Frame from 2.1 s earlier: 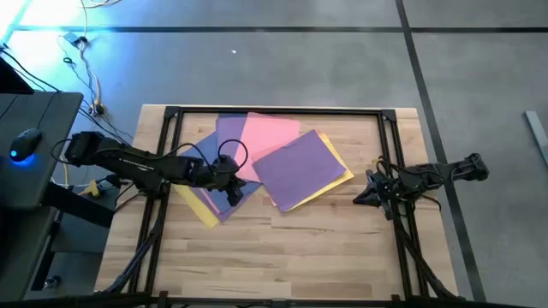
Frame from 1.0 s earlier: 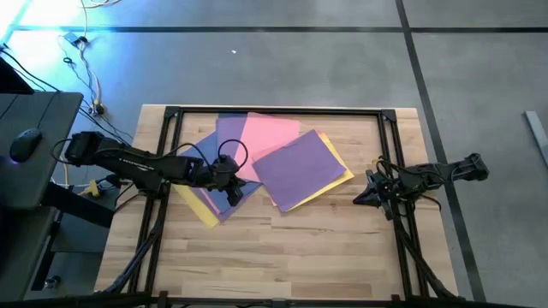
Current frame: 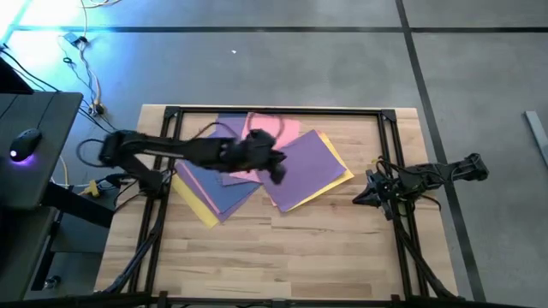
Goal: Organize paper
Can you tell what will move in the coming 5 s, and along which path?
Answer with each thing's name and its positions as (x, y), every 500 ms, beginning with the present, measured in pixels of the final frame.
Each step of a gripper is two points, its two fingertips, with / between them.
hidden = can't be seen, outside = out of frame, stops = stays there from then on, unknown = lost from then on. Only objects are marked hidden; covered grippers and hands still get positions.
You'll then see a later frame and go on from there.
robot's left gripper: (285, 154)/(287, 156) (286, 198)/(289, 206) (281, 203)/(279, 213) (283, 208)/(283, 210) (286, 203)/(286, 203) (295, 207)/(295, 207) (292, 214)/(290, 225) (289, 206)/(290, 216) (289, 206)/(289, 206) (304, 204)/(304, 204) (299, 202)/(300, 212)

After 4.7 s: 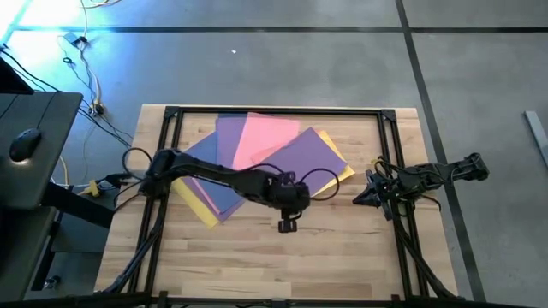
purple paper sheet: (300, 167) (300, 167) (301, 167) (303, 168) (309, 184) (310, 189) (309, 190) (308, 189) (308, 188) (309, 183) (288, 203)
yellow paper sheet: (306, 170) (306, 170) (306, 170) (307, 171) (313, 184) (315, 192) stops
robot's left gripper: (300, 205)/(300, 206) (296, 199)/(298, 212) (292, 199)/(294, 208) (292, 204)/(292, 204) (296, 212)/(296, 212) (294, 217)/(294, 217) (290, 221)/(290, 221) (289, 221)/(289, 223) (286, 219)/(286, 223) (286, 215)/(286, 216) (274, 212)/(274, 212)

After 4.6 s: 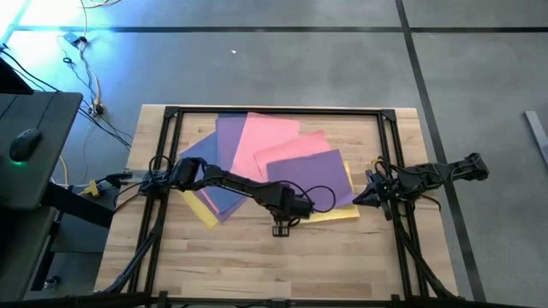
purple paper sheet: (309, 182) (283, 208) (256, 234) (234, 254) (222, 258) stops
robot's left gripper: (285, 213)/(285, 214) (265, 218)/(265, 218) (226, 274)/(226, 274) (192, 284)/(192, 284) (176, 285)/(176, 287) (161, 291)/(162, 302) (211, 259)/(216, 266) (249, 212)/(255, 218) (249, 179)/(254, 185) (241, 177)/(244, 185) (238, 182)/(242, 189)
robot's right gripper: (353, 203)/(353, 203) (353, 203)/(353, 203) (353, 203)/(353, 203) (353, 203)/(353, 203) (353, 203)/(353, 203) (353, 203)/(353, 203) (353, 202)/(353, 202) (352, 197)/(352, 197) (348, 225)/(348, 225) (339, 229)/(339, 229) (356, 216)/(356, 216)

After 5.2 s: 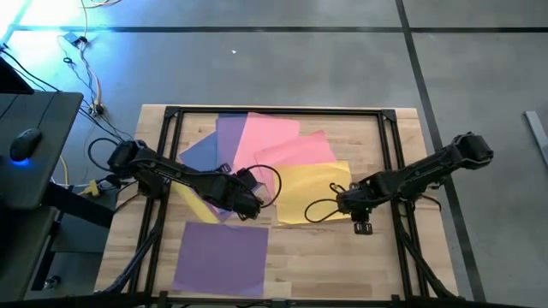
yellow paper sheet: (314, 192) (314, 192) (314, 192) (321, 216) (328, 240) (335, 264) (342, 262) stops
robot's left gripper: (240, 185)/(245, 192) (240, 187)/(245, 194) (240, 190)/(244, 197) (240, 191)/(243, 198) (240, 186)/(243, 193) (240, 184)/(243, 191) (240, 184)/(243, 192) (240, 184)/(244, 192) (238, 180)/(242, 188) (223, 180)/(227, 187) (221, 185)/(225, 193)
robot's right gripper: (352, 219)/(351, 215) (346, 220)/(344, 211) (345, 215)/(344, 209) (342, 205)/(342, 205) (362, 259)/(362, 259) (371, 291)/(371, 291) (374, 295)/(374, 295) (376, 297)/(375, 296) (376, 279)/(374, 264) (297, 206)/(298, 192) (278, 208)/(276, 196)

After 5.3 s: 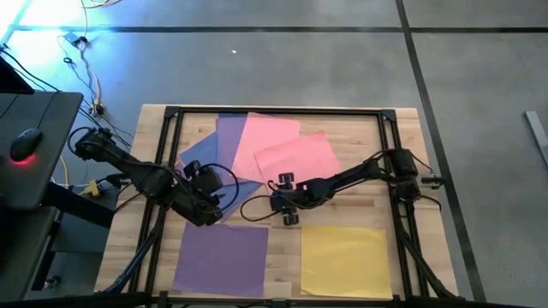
pink paper sheet: (299, 166) (309, 159) (320, 153) (330, 147) (340, 146) (342, 149) stops
purple paper sheet: (247, 150) (247, 150) (247, 150) (247, 150) (247, 150) (247, 150) (247, 150) (247, 150) (247, 150) (253, 151) (261, 152)
blue paper sheet: (245, 146) (245, 146) (245, 146) (245, 146) (245, 146) (245, 146) (245, 146) (245, 146) (245, 146) (250, 148) (256, 150)
robot's left gripper: (221, 186)/(225, 194) (222, 187)/(226, 194) (224, 180)/(227, 188) (222, 178)/(226, 186) (221, 176)/(225, 184) (220, 175)/(224, 184) (220, 175)/(224, 184) (217, 177)/(220, 184) (214, 180)/(217, 188) (214, 180)/(217, 188) (215, 175)/(218, 183)
robot's right gripper: (278, 202)/(278, 194) (282, 187)/(282, 187) (314, 151)/(314, 151) (315, 136)/(315, 136) (318, 155)/(318, 155) (317, 167)/(317, 167) (313, 170)/(313, 170) (282, 190)/(285, 178) (268, 189)/(272, 178) (275, 187)/(277, 182) (286, 182)/(286, 182)

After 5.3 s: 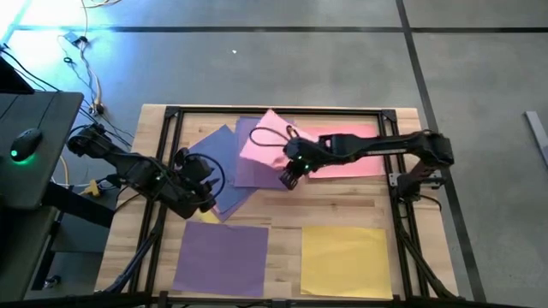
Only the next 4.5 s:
pink paper sheet: (344, 151) (344, 151) (344, 151) (344, 151) (344, 151) (344, 151) (341, 150) (336, 149) (333, 148) (330, 147)
light pink paper sheet: (279, 144) (320, 112) (326, 124) (316, 132) (317, 145) (330, 149) (340, 148) (333, 147) (328, 146) (322, 145)
robot's left gripper: (215, 170)/(219, 177) (215, 167)/(220, 175) (219, 165)/(224, 172) (227, 147)/(233, 153) stops
robot's right gripper: (285, 169)/(285, 169) (319, 124)/(319, 124) (329, 128)/(329, 128) (326, 128)/(326, 128) (331, 144)/(331, 144) (352, 149)/(352, 149) (355, 148)/(355, 148) (348, 139)/(348, 139) (342, 140)/(342, 140) (342, 143)/(342, 143)

